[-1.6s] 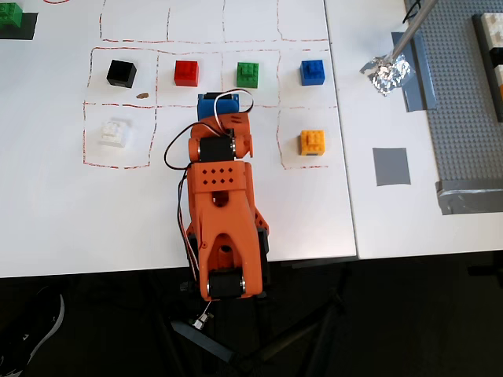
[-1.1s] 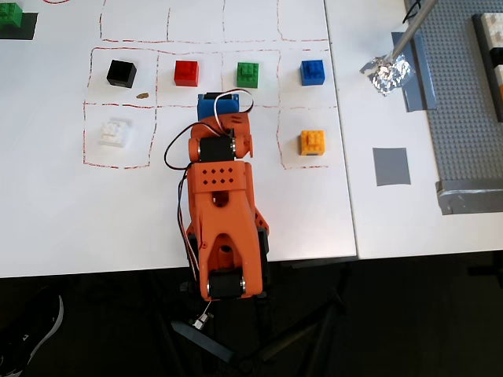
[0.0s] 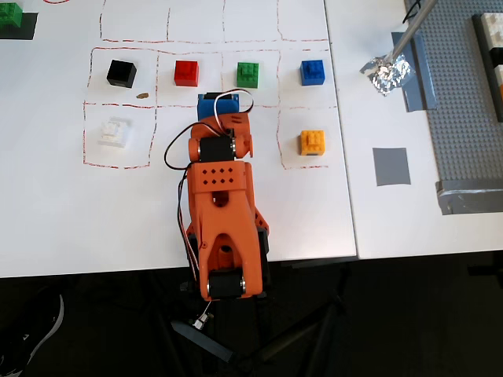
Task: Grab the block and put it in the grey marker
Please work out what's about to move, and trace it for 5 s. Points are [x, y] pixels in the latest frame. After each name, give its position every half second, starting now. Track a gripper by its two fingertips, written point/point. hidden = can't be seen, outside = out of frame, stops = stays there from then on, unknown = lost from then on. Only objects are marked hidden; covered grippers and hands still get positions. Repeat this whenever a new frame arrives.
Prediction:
gripper: [217, 102]/[217, 102] [217, 102]/[217, 102] [217, 102]/[217, 102] [217, 102]/[217, 102] [217, 102]/[217, 102] [217, 102]/[217, 102] [217, 106]/[217, 106] [184, 83]/[184, 83] [170, 83]/[191, 80] [168, 81]/[217, 74] [180, 86]/[226, 81]

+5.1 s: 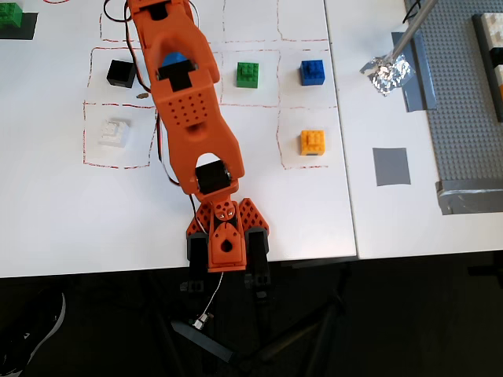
red block: hidden hidden [187, 76] hidden hidden hidden hidden hidden hidden [392, 163] [392, 163]
gripper: [179, 85]/[224, 81] [180, 85]/[199, 84] [176, 78]/[198, 73] [244, 114]/[267, 106] [338, 147]/[360, 144] [392, 166]/[414, 164] [393, 172]/[414, 170] [382, 175]/[420, 172] [408, 158]/[431, 152] [278, 102]/[278, 102] [211, 76]/[211, 76]

